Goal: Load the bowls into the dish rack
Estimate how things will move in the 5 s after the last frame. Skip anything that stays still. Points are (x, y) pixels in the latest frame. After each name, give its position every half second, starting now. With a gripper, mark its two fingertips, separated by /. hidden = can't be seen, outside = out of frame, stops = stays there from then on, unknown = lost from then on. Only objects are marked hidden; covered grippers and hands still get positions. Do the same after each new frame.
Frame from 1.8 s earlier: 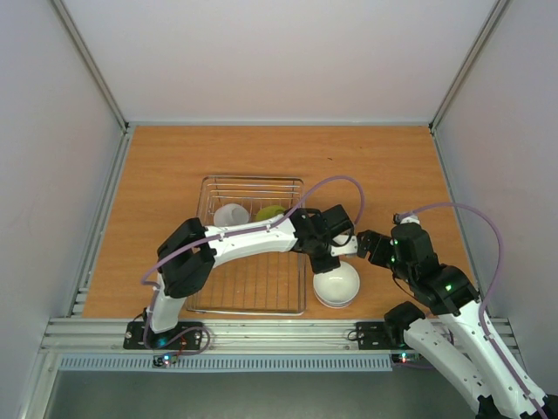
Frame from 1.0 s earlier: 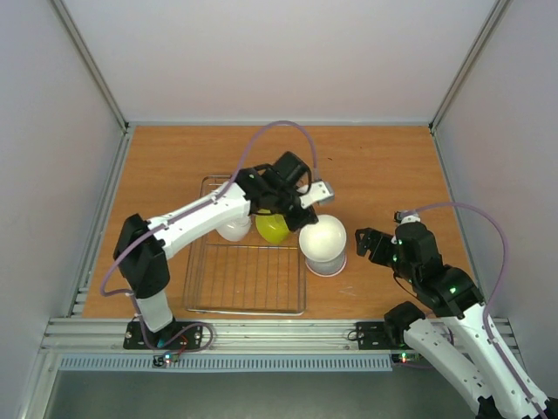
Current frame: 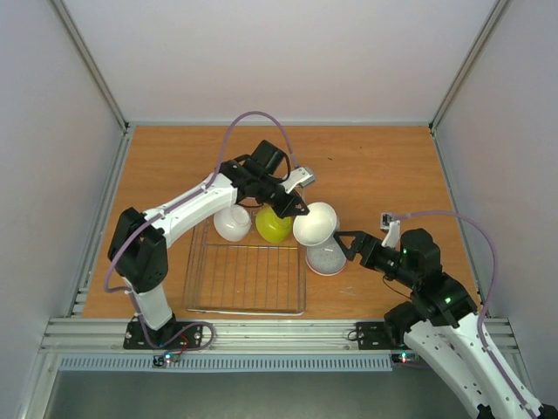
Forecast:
cream bowl: (316, 224) (316, 221) (315, 219) (315, 220) (319, 228) (305, 229) (293, 240) (288, 246) (282, 259) (279, 263) (278, 267)
robot's left gripper: (310, 210)/(310, 210) (310, 206)/(311, 207) (310, 205)/(310, 205) (309, 205)/(309, 205) (309, 199)/(314, 208) (260, 158)/(271, 167) (231, 160)/(244, 169) stops
robot's right gripper: (331, 238)/(353, 231) (324, 232)/(342, 225) (320, 228)/(332, 223) (319, 228)/(331, 223) (322, 234)/(336, 228) (300, 233)/(318, 222) (273, 250)/(290, 229) (273, 268)/(286, 247) (271, 281)/(281, 260) (269, 284)/(277, 263) (265, 292)/(276, 263)

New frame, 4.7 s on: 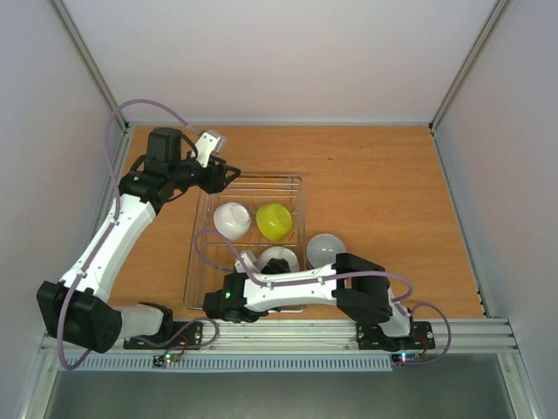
cream bowl: (278, 264) (277, 269) (276, 275) stops
robot's left gripper: (227, 160)/(240, 169) (226, 160)/(240, 169) (227, 160)/(240, 170) (234, 166)/(245, 174) (276, 189)/(284, 202) (311, 213)/(316, 229) (322, 226)/(326, 241) (323, 224)/(327, 239) (322, 229)/(325, 241) stops
robot's right gripper: (268, 284)/(277, 263) (263, 294)/(274, 264) (253, 297)/(267, 265) (264, 276)/(287, 245) (328, 239)/(359, 230) (349, 240)/(371, 240) (362, 245)/(387, 247) (357, 248)/(381, 249) stops

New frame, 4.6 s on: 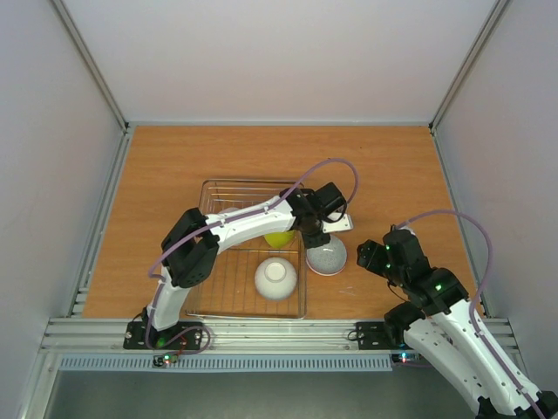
grey speckled bowl: (326, 255) (325, 255) (323, 257) (326, 255) (325, 250) (325, 250) (326, 246) (326, 244) (327, 243) (328, 243) (332, 253)
robot's left gripper: (323, 231)/(325, 241) (323, 233)/(324, 237) (324, 236)/(324, 236) (325, 233)/(325, 233) (322, 228)/(322, 228) (321, 229)/(321, 229) (320, 226)/(320, 226) (321, 224)/(321, 224) (320, 222)/(320, 222) stops
robot's right gripper: (355, 247)/(380, 247) (355, 247)/(381, 247) (355, 247)/(381, 247) (355, 245)/(383, 244) (348, 246)/(378, 243) (340, 247)/(368, 241) (335, 250)/(361, 242) (329, 252)/(349, 244) (330, 252)/(346, 242) (328, 252)/(341, 242) (331, 254)/(331, 254)

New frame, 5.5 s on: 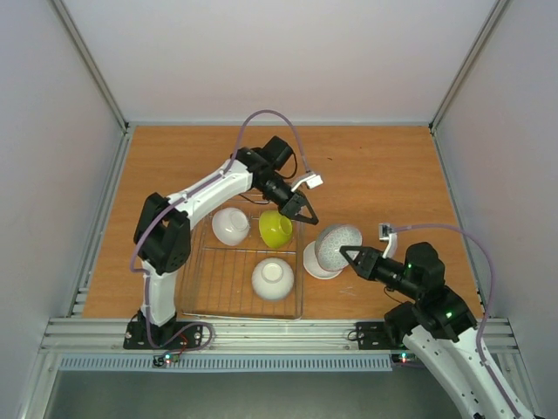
grey speckled bowl: (338, 248) (343, 246) (338, 240) (335, 232) (335, 230) (337, 234) (330, 241) (323, 247) (323, 243) stops
robot's left gripper: (319, 220)/(319, 221) (308, 201)/(312, 211) (317, 214)/(322, 229) (317, 217)/(323, 231) (323, 218)/(324, 219) (327, 221)/(327, 222) (324, 234)/(324, 234) (318, 231)/(319, 232) stops
robot's right gripper: (340, 246)/(341, 245) (349, 247)/(349, 247) (347, 241)/(348, 241) (343, 233)/(344, 233) (342, 234)/(343, 234) (342, 240)/(346, 240) (335, 239)/(350, 232) (341, 242)/(361, 229) (331, 255)/(348, 239) stops

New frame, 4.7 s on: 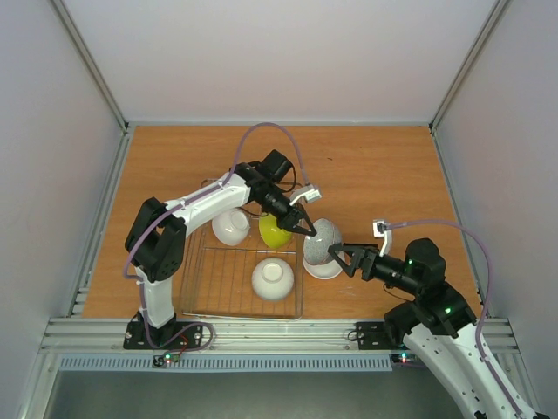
cream bowl: (273, 278) (273, 278) (273, 278) (273, 278) (273, 278) (273, 278) hidden hidden (261, 266) (264, 267) (267, 268)
grey speckled bowl: (323, 242) (322, 242) (321, 242) (322, 241) (318, 245) (287, 251) (250, 255) (235, 259) (228, 265) (224, 266) (224, 265)
robot's left gripper: (317, 233)/(318, 233) (318, 233)/(318, 234) (317, 234)/(317, 234) (315, 232)/(315, 233) (299, 197)/(311, 217) (222, 153)/(247, 169) (200, 160)/(225, 174) stops
robot's right gripper: (327, 254)/(343, 237) (326, 255)/(342, 238) (322, 252)/(335, 237) (322, 249)/(332, 239) (326, 243)/(341, 233) (285, 262)/(298, 240) (246, 271)/(256, 246) (231, 280)/(238, 253) (222, 288)/(227, 262) (216, 285)/(220, 260) (219, 280)/(222, 257)

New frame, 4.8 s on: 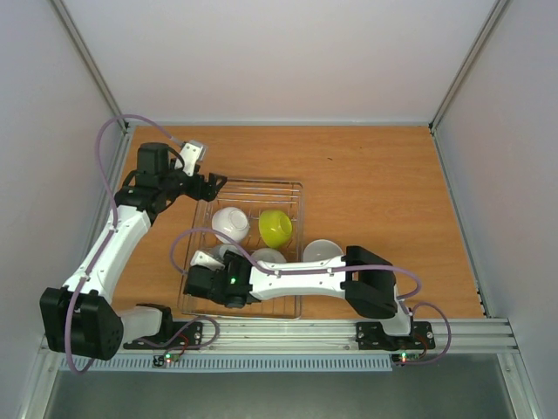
shallow white bowl: (323, 259) (323, 259) (323, 259) (323, 259) (323, 259) (323, 259) (323, 261) (327, 265) (332, 235) (299, 218) (272, 220)
robot's left gripper: (201, 164)/(226, 177) (201, 164)/(226, 177) (201, 164)/(226, 177) (203, 165)/(228, 178) (209, 169)/(232, 182) (216, 174)/(237, 187) (217, 174)/(238, 188) (219, 175)/(239, 189) (236, 182)/(252, 199) (258, 200)/(269, 219) (268, 213)/(273, 223)
robot's right gripper: (219, 280)/(222, 257) (218, 282)/(221, 256) (216, 296)/(218, 262) (219, 274)/(231, 237) (303, 231)/(331, 217) (327, 258)/(346, 251) (331, 267)/(342, 264) (338, 261)/(339, 261) (350, 231)/(350, 231) (312, 208)/(312, 208) (284, 207)/(284, 207)

